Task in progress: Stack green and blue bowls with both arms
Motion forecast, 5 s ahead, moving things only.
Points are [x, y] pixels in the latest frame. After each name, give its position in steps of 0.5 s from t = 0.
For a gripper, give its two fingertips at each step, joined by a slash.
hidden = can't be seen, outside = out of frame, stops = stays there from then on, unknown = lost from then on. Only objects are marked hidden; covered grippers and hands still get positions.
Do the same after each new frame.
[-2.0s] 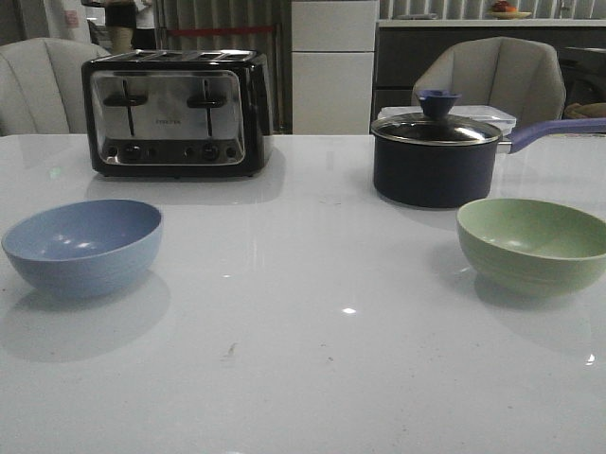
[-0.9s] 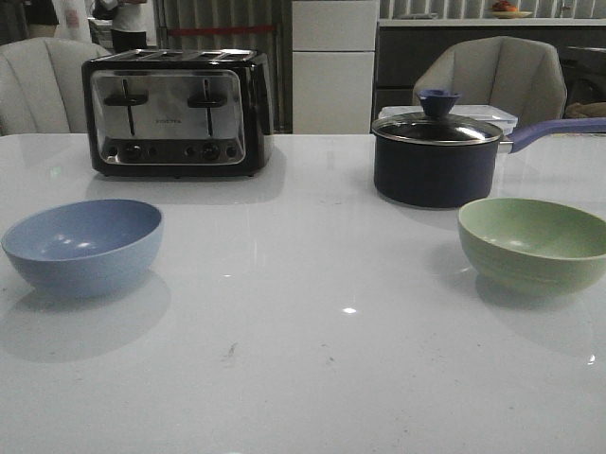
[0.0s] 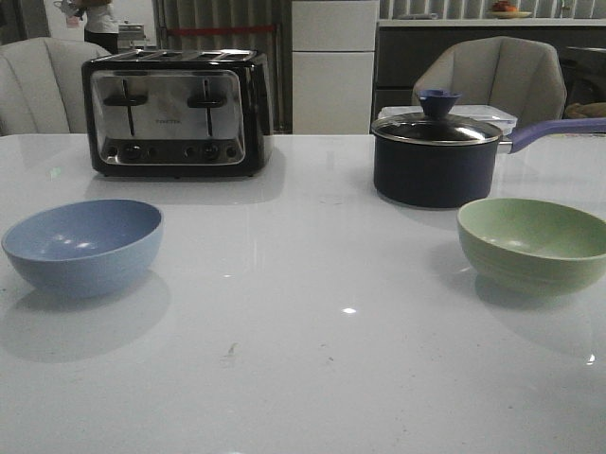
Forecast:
green bowl: [534, 247] [534, 247] [534, 247] [534, 247] [534, 247] [535, 241] [453, 200] [348, 266] [303, 303] stops
robot's right gripper: outside outside outside outside [578, 243]/outside [592, 262]/outside [504, 196]/[522, 197] [348, 262]/[365, 259] [345, 298]/[371, 292] [346, 201]/[390, 194] [508, 103]/[551, 85]

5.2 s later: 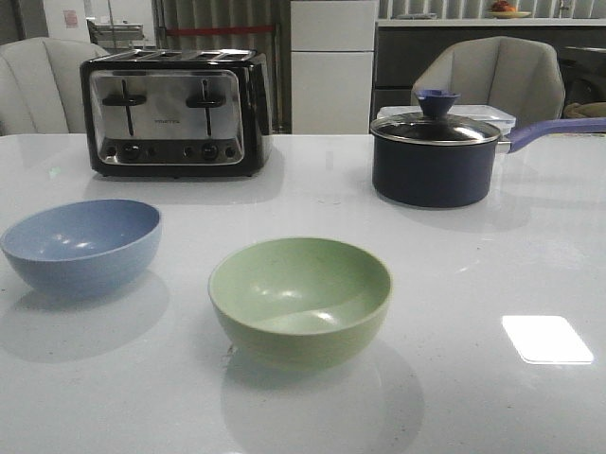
blue bowl: [82, 248] [82, 248] [82, 248] [82, 248] [77, 241] [89, 183] [178, 130] [285, 191] [301, 249] [299, 278] [299, 278]
robot's left gripper: outside outside outside/[4, 234] [2, 256]/[56, 257] [29, 261]/[45, 261] [23, 187]/[36, 186] [140, 123]/[151, 120] [230, 192]/[242, 194] [250, 249]/[261, 250] [245, 258]/[268, 261] [223, 139]/[256, 141]
robot's right gripper: [594, 117]/outside outside stops

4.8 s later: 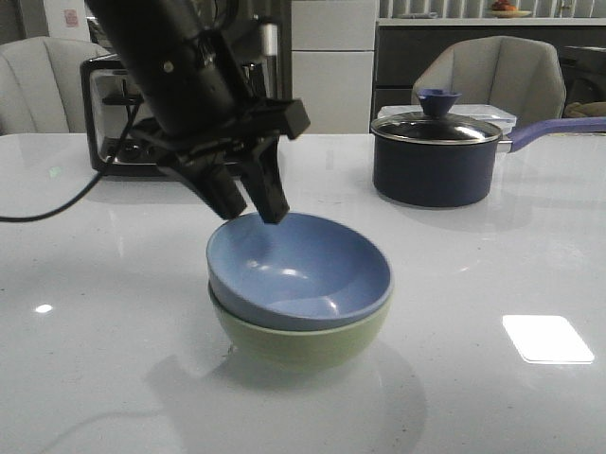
robot's left gripper: [246, 224]/[279, 227] [126, 73]/[160, 73] outside outside outside outside outside outside outside stops

